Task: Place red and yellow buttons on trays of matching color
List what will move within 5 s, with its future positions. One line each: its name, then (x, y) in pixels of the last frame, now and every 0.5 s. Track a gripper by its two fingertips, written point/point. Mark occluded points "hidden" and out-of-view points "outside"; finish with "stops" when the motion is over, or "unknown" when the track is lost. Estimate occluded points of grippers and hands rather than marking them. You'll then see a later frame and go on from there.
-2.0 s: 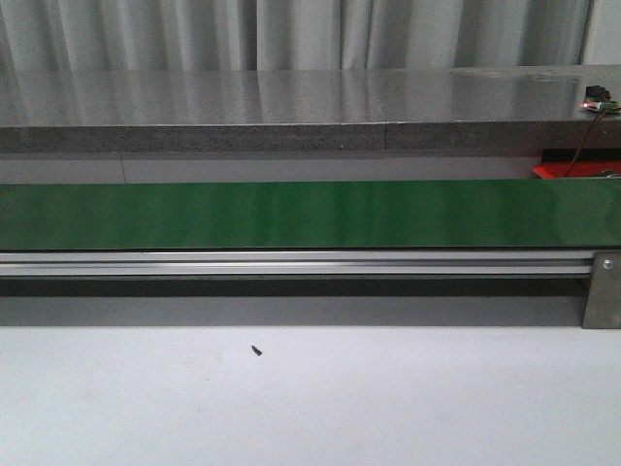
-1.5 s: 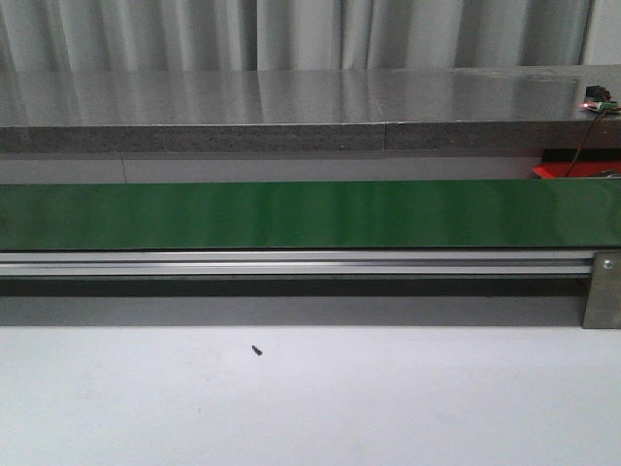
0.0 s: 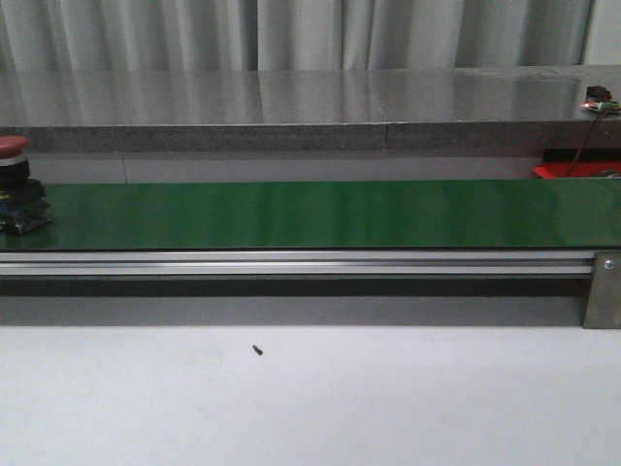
red mushroom push button: (16, 185) (33, 185) (51, 185) (73, 184) (95, 184) (117, 184) (141, 184) (166, 183) (191, 183) (215, 183) (240, 183)
red mushroom push button: hidden hidden hidden hidden hidden hidden hidden hidden hidden (1, 182) (14, 180)
robot's right gripper: outside outside outside outside outside outside outside outside (376, 43)/(435, 48) (247, 112)/(306, 112) (222, 152)/(279, 148)

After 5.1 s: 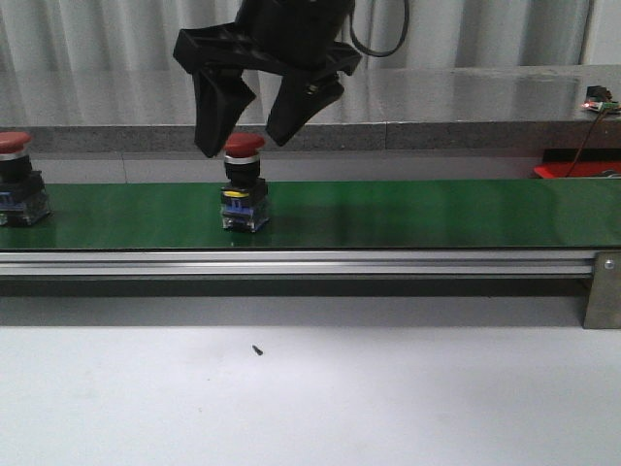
red mushroom push button: (244, 183) (357, 129) (469, 76) hidden hidden hidden hidden hidden hidden hidden hidden
red mushroom push button: (17, 180) (36, 180) (55, 180) (74, 179) (96, 179) (117, 179) (137, 179) (156, 179) (176, 178) (198, 178) (219, 178)
robot's right gripper: (220, 149)/(276, 144) (240, 165)/(272, 159) (359, 48)/(390, 48) (609, 28)/outside outside outside outside outside outside (489, 88)/(534, 84) (356, 100)/(401, 97)

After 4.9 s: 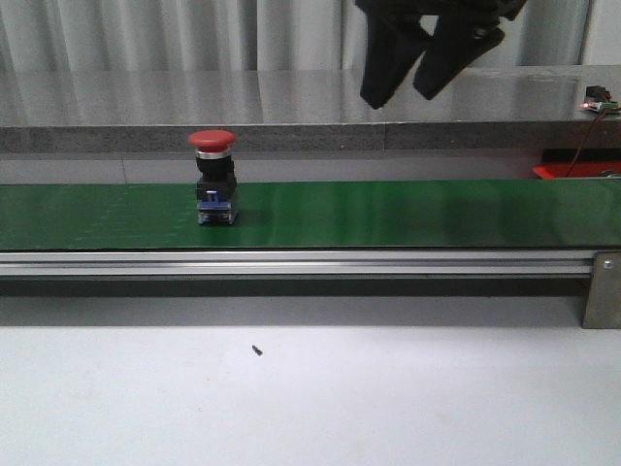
red mushroom push button: (214, 178) (237, 178) (260, 177) (283, 168) (342, 126) (524, 91) hidden hidden hidden hidden hidden
robot's right gripper: (381, 101)/(425, 97) (269, 126)/(317, 124) (252, 148)/(299, 147) (258, 162)/(290, 161) (301, 104)/(333, 106) (555, 76)/(591, 81) outside outside outside outside outside

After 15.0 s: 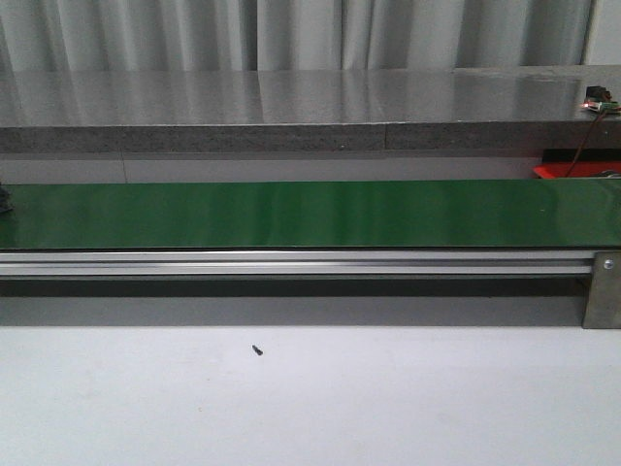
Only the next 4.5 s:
red mushroom push button: (0, 186) (6, 176) (26, 175) (43, 174) (58, 174) (77, 174) (99, 174) (120, 174) (140, 174) (160, 174)

